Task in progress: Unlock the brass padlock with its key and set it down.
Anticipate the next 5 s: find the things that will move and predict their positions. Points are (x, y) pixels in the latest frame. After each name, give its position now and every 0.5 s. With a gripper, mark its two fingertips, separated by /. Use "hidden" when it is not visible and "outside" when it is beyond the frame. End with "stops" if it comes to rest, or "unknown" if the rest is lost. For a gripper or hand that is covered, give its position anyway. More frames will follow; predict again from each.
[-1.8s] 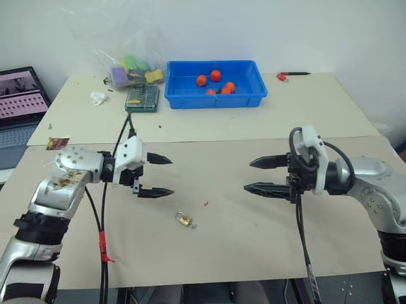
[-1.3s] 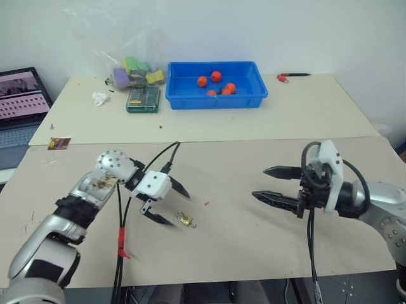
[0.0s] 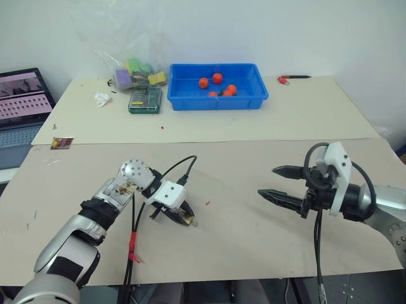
brass padlock: (187, 218) (201, 194) (212, 176) (216, 180) (217, 179) (216, 171) (212, 161) (212, 158) (212, 165) (211, 172) (209, 172)
small metal key: (194, 224) (210, 196) (222, 178) (226, 182) (228, 181) (226, 173) (223, 162) (223, 160) (222, 167) (221, 174) hidden
left gripper: (194, 216)/(188, 225) (208, 189)/(205, 199) (219, 170)/(218, 180) (223, 174)/(222, 183) (225, 174)/(223, 183) (224, 166)/(222, 174) (220, 155)/(217, 163) (220, 152)/(218, 161) (219, 159)/(217, 168) (219, 166)/(217, 175) (217, 166)/(215, 176)
right gripper: (271, 170)/(258, 191) (263, 173)/(250, 193) (244, 176)/(234, 193) (233, 178)/(225, 191) (231, 177)/(227, 183) (227, 172)/(225, 174) (223, 162)/(221, 164) (223, 164)/(222, 166) (227, 166)/(223, 172) (225, 169)/(219, 178) (219, 170)/(215, 177)

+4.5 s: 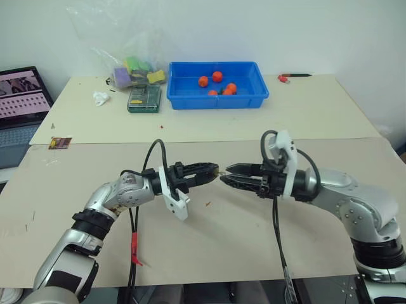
brass padlock: (211, 172) (209, 172) (207, 173) (204, 174) (211, 170) (218, 167) (219, 172) (219, 172) (222, 174) (227, 177) (228, 175)
left gripper: (219, 166)/(217, 175) (217, 166)/(215, 176) (215, 166)/(213, 177) (213, 165)/(211, 181) (204, 157)/(210, 176) (195, 148)/(209, 172) (211, 159)/(213, 163) (217, 164)/(217, 166) (221, 166)/(222, 168) (221, 164)/(222, 166) (223, 169)/(223, 171)
right gripper: (225, 169)/(219, 178) (219, 170)/(215, 177) (213, 170)/(210, 176) (206, 171)/(205, 175) (213, 169)/(211, 174) (219, 167)/(217, 172) (221, 171)/(218, 176) (220, 171)/(218, 177) (224, 173)/(221, 179) (229, 176)/(227, 181) (230, 174)/(228, 179)

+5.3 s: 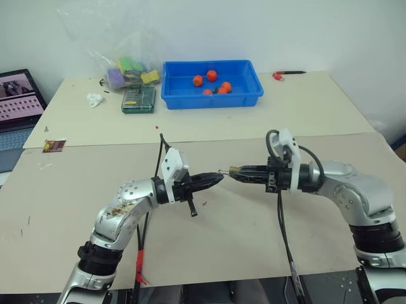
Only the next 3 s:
brass padlock: (230, 171) (225, 175) (224, 180) (236, 175) (225, 187) (223, 203) (223, 202)
left gripper: (223, 175)/(224, 177) (222, 172)/(222, 174) (219, 170)/(219, 172) (207, 164)/(209, 172) (192, 162)/(204, 194) (191, 164)/(206, 195) (193, 158)/(209, 186)
right gripper: (232, 170)/(229, 175) (227, 174)/(224, 179) (226, 177)/(224, 183) (238, 172)/(235, 177) (225, 183)/(224, 188) (231, 194)/(229, 201) (266, 178)/(262, 191)

